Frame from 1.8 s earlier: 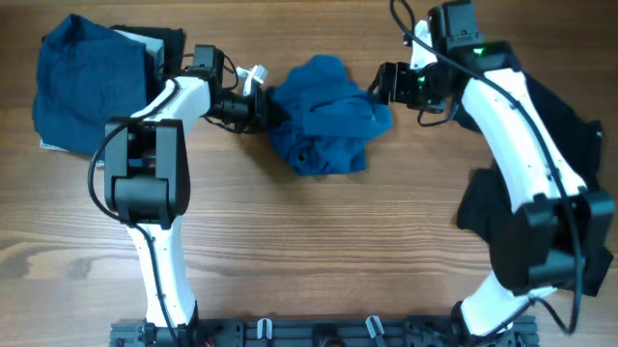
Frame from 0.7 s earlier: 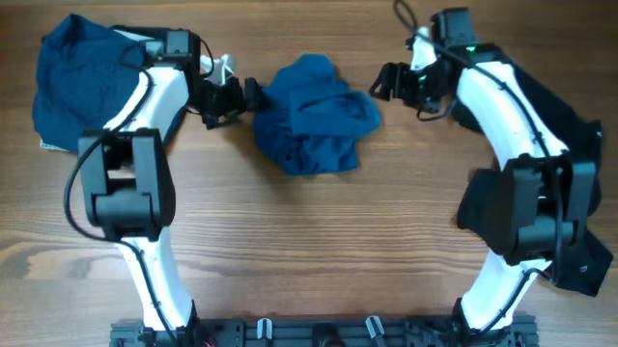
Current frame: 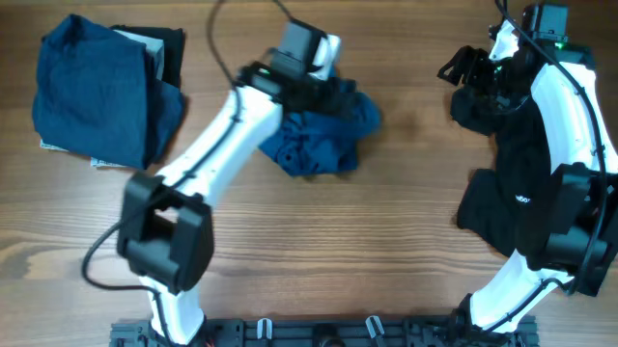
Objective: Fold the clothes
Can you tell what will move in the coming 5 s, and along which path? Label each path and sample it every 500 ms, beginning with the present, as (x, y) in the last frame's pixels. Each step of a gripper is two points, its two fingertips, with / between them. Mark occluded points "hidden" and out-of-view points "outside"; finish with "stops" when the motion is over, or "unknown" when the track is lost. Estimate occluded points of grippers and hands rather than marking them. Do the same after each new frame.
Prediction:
blue polo shirt: (314, 116) (314, 116) (278, 125) (266, 122) (262, 120) (262, 120) (239, 115) (225, 111) (216, 109) (206, 111) (204, 101)
robot's left gripper: (312, 89)/(355, 98) (335, 112)/(376, 126) (280, 134)/(319, 152) (277, 112)/(315, 134) (303, 114)/(336, 135) (298, 127)/(323, 144) (276, 122)/(295, 133) (257, 118)/(266, 121) (258, 115)/(261, 116) (248, 119)/(249, 120) (230, 88)/(232, 89)

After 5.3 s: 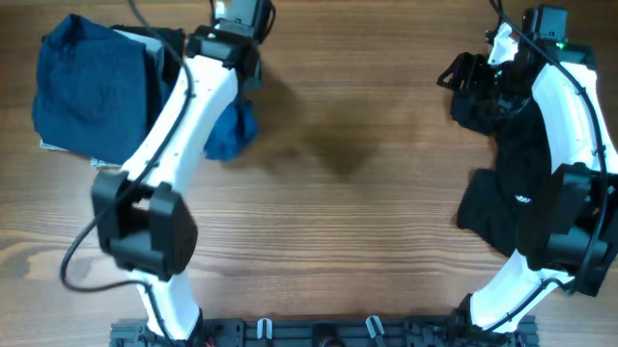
blue polo shirt: (204, 94) (190, 56) (75, 43) (79, 60) (83, 77) (87, 86) (92, 83) (97, 80) stops
robot's left gripper: (224, 69)/(226, 69) (181, 31)/(183, 30) (90, 18)/(92, 16) (18, 58)/(19, 56) (60, 68)/(61, 67) (76, 53)/(77, 51) (82, 47)/(105, 5) (88, 31)/(130, 3) (95, 51)/(145, 23) (173, 57)/(223, 45) (200, 54)/(257, 57)
robot's right gripper: (439, 82)/(469, 97) (439, 85)/(469, 100) (438, 89)/(468, 105) (434, 94)/(464, 109) (419, 93)/(450, 107) (419, 92)/(450, 106) (419, 92)/(450, 106) (419, 92)/(450, 105) (401, 86)/(427, 94) (433, 53)/(478, 55) (490, 44)/(556, 48)

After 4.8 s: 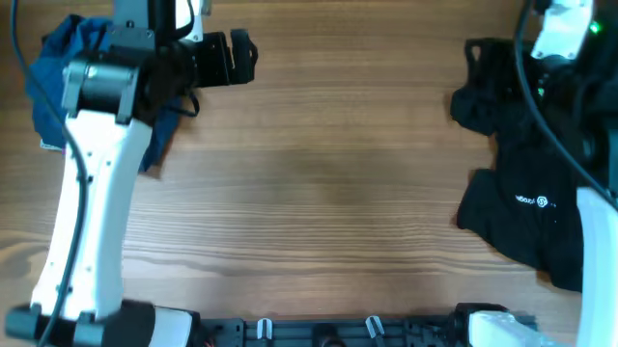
robot's left gripper: (201, 56)/(255, 51) (197, 54)/(256, 59) (197, 54)/(256, 60) (197, 54)/(256, 60) (185, 49)/(246, 58) (163, 116)/(219, 128) (166, 167)/(219, 177) (168, 177)/(219, 184) (162, 182)/(212, 185) stops
robot's right gripper: (470, 44)/(531, 45) (498, 48)/(566, 55) (496, 48)/(563, 55) (494, 48)/(560, 55) stops

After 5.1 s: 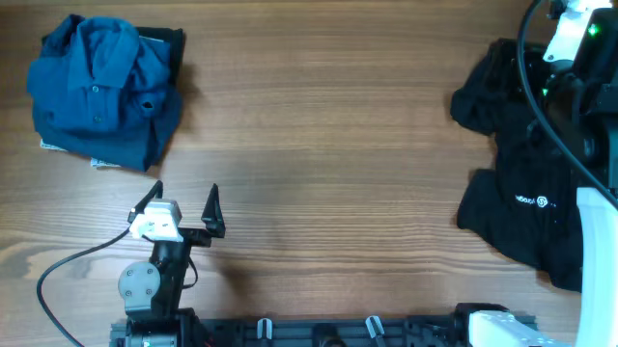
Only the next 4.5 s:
robot's right gripper: (492, 48)/(557, 55) (528, 61)/(604, 69) (467, 129)/(528, 121) (444, 172)/(496, 165) (437, 179)/(486, 175) stops

